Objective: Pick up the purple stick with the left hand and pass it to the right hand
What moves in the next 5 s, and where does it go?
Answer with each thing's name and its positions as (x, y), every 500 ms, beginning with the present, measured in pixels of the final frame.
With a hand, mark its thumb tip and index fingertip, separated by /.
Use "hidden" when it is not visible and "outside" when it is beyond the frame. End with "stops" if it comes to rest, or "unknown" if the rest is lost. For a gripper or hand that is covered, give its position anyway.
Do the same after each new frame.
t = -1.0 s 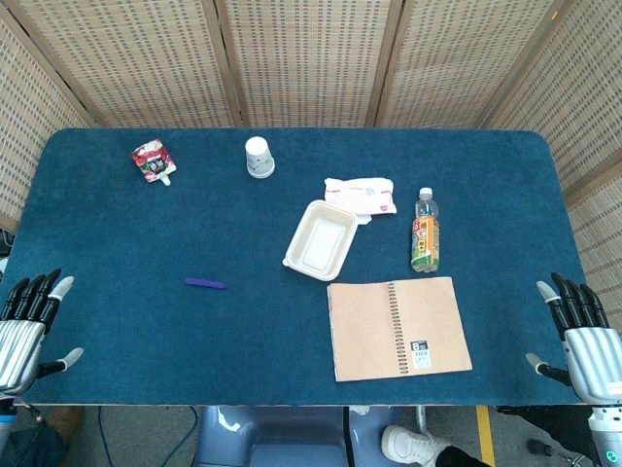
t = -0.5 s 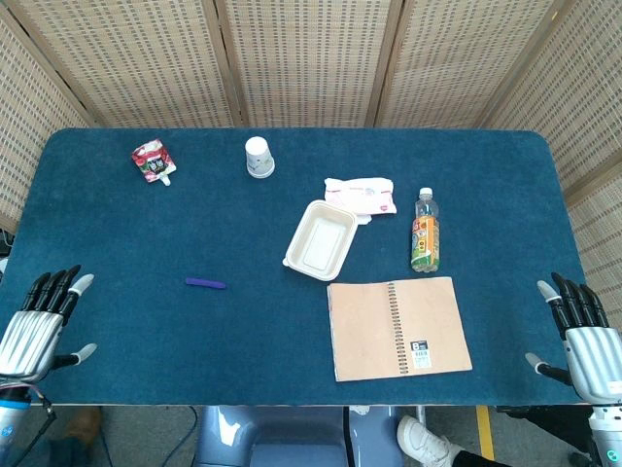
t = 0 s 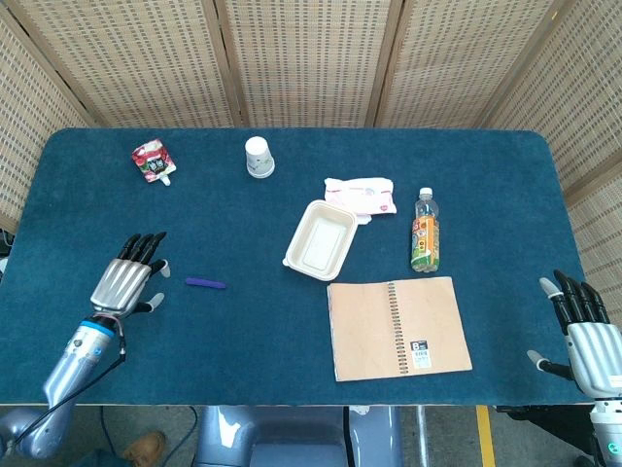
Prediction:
purple stick: (206, 283) (206, 283) (206, 283) (206, 283) (206, 283) (211, 283) (222, 282) (265, 282) (315, 282) (327, 284) (327, 286)
left robot hand: (162, 295)/(167, 274) (186, 287)/(191, 272) (198, 289)/(201, 276) (203, 289)/(206, 277) (203, 287)/(206, 278) (208, 286)/(210, 278) (219, 285)/(223, 278) (262, 286)/(267, 278) (311, 286)/(317, 279) (324, 288)/(330, 281) (325, 290)/(331, 282)
right robot hand: (529, 352)/(541, 279) (528, 351)/(540, 278) (529, 351)/(541, 278) (529, 351)/(541, 278) (529, 351)/(541, 278) (527, 350)/(539, 278) (523, 348)/(534, 276) (499, 329)/(501, 267) (447, 313)/(439, 268) (399, 314)/(388, 282) (360, 300)/(352, 279)

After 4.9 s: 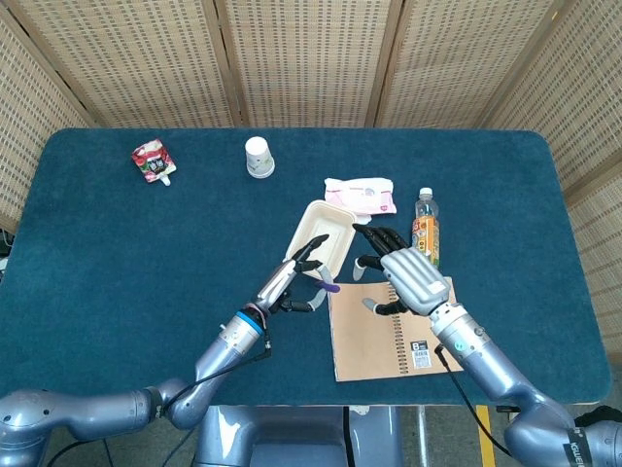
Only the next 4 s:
left robot hand: (325, 290)/(330, 282) (327, 289)/(331, 281) (328, 292)/(333, 283) (328, 291)/(334, 283) (329, 292)/(333, 283) (329, 293)/(333, 283) (329, 292)/(333, 283) (321, 285)/(325, 277) (309, 275)/(313, 269)
right robot hand: (364, 301)/(356, 278) (344, 299)/(337, 283) (344, 295)/(337, 280) (342, 295)/(335, 280) (338, 294)/(334, 283) (339, 293)/(336, 284) (340, 293)/(338, 284) (344, 289)/(342, 280) (349, 282)/(347, 273)

